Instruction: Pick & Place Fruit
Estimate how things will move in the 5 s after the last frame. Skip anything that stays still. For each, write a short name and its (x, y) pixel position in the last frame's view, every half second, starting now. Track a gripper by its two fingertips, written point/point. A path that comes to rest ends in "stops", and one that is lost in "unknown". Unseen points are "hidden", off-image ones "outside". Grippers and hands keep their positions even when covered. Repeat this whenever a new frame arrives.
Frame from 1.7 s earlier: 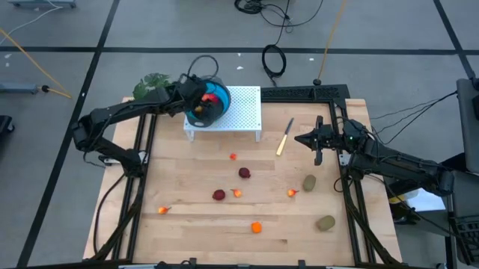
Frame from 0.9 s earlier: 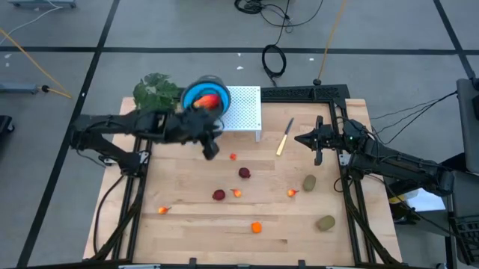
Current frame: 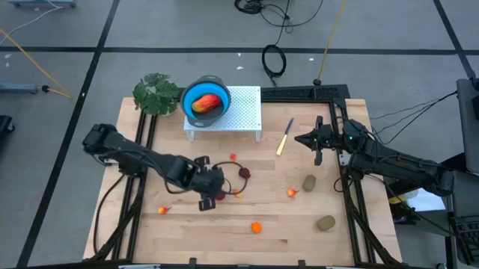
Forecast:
dark purple fruit: (219, 195) hidden hidden hidden hidden hidden hidden hidden hidden (221, 170) (224, 170)
robot's left gripper: (216, 184)/(216, 186) (217, 187)/(217, 195) (220, 183)/(222, 201) (220, 183)/(221, 201) (219, 183)/(220, 200) (220, 187)/(221, 203) (222, 188)/(222, 201) (218, 181)/(220, 191) (222, 160)/(228, 165) (222, 173)/(229, 172) (227, 172)/(233, 171)

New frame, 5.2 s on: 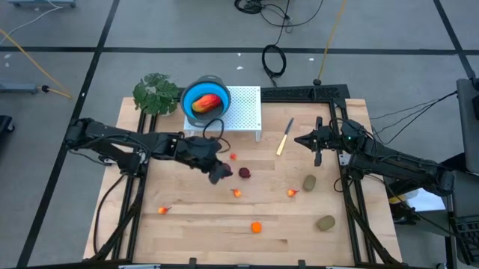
dark purple fruit: (225, 170) (222, 150) hidden hidden (208, 98) hidden hidden hidden hidden hidden (208, 114)
robot's left gripper: (228, 168)/(232, 174) (227, 145)/(231, 154) (216, 99)/(222, 109) (209, 82)/(215, 90) (205, 101)/(210, 108) (202, 105)/(207, 112) (201, 105)/(207, 112) (204, 90)/(212, 101) (223, 115)/(225, 120) (231, 150)/(231, 151) (226, 177)/(226, 177)

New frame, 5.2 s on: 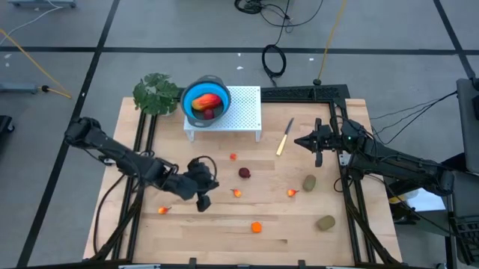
small red-yellow pear: (163, 210) hidden (163, 210) (163, 210) (163, 210) (163, 210) (163, 210) (164, 210) (177, 211) (190, 190) (197, 187)
robot's left gripper: (218, 185)/(218, 185) (192, 204)/(193, 204) (165, 208)/(165, 210) (157, 205)/(159, 215) (158, 201)/(161, 213) (160, 201)/(163, 212) (163, 205)/(165, 216) (164, 208)/(166, 214) (182, 210)/(183, 213) (193, 191)/(195, 192) (200, 187)/(202, 184)

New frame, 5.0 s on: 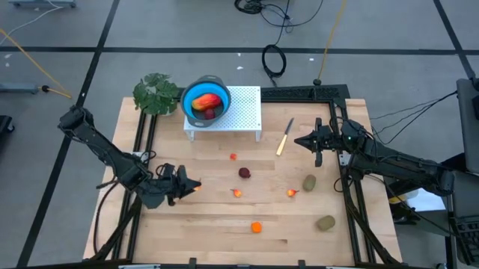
small red-yellow pear: (197, 187) (201, 183) (207, 165) (207, 127) (204, 106) (204, 102) (204, 104) (203, 106) (202, 107) (202, 109) (200, 117)
robot's left gripper: (200, 187)/(202, 184) (204, 182)/(205, 179) (211, 163)/(213, 167) (209, 121)/(213, 126) (207, 98)/(211, 103) (206, 98)/(210, 102) (202, 105)/(205, 110) (198, 108)/(201, 112) (200, 110)/(203, 115) (194, 98)/(200, 107) (198, 99)/(202, 104)

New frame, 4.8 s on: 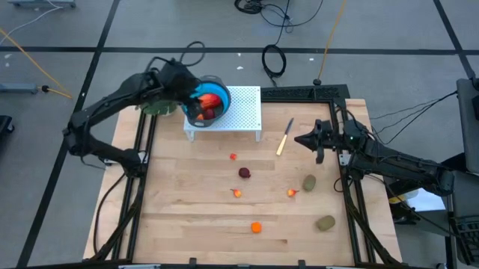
robot's left gripper: (196, 93)/(201, 101) (205, 117)/(205, 118) (211, 135)/(211, 135) (200, 147)/(200, 147) (196, 153)/(196, 153) (192, 156)/(192, 156) (187, 157)/(187, 158) stops
robot's right gripper: (294, 138)/(294, 138) (294, 149)/(294, 149) (294, 166)/(294, 166) (290, 183)/(290, 183) (294, 193)/(294, 193) (305, 189)/(304, 188) (308, 187)/(306, 184) (315, 191)/(309, 183) (318, 190)/(308, 179) stops

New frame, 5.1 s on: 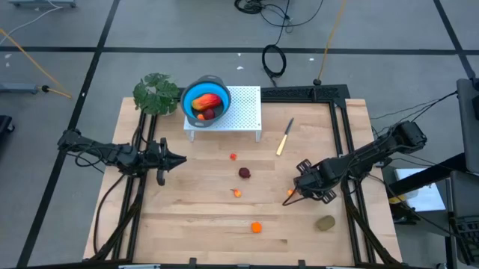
brown kiwi: hidden hidden (267, 175) (253, 157) (253, 144) (253, 136) (253, 137) (252, 143) (252, 151) stops
robot's left gripper: (186, 159)/(186, 160) (186, 159)/(186, 160) (186, 159)/(186, 160) (186, 160)/(186, 160) (186, 160)/(186, 161) (186, 160)/(186, 161) (187, 160)/(186, 161) (186, 160)/(186, 161) (186, 159)/(186, 160) (187, 151)/(187, 152) (202, 149)/(202, 154)
robot's right gripper: (315, 188)/(309, 179) (301, 186)/(300, 177) (262, 181)/(264, 175) (249, 156)/(251, 155) (250, 140)/(250, 144) (252, 133)/(251, 136) (250, 139)/(252, 132) (249, 150)/(250, 138) (249, 158)/(250, 146) (249, 158)/(250, 147) (249, 153)/(250, 142)

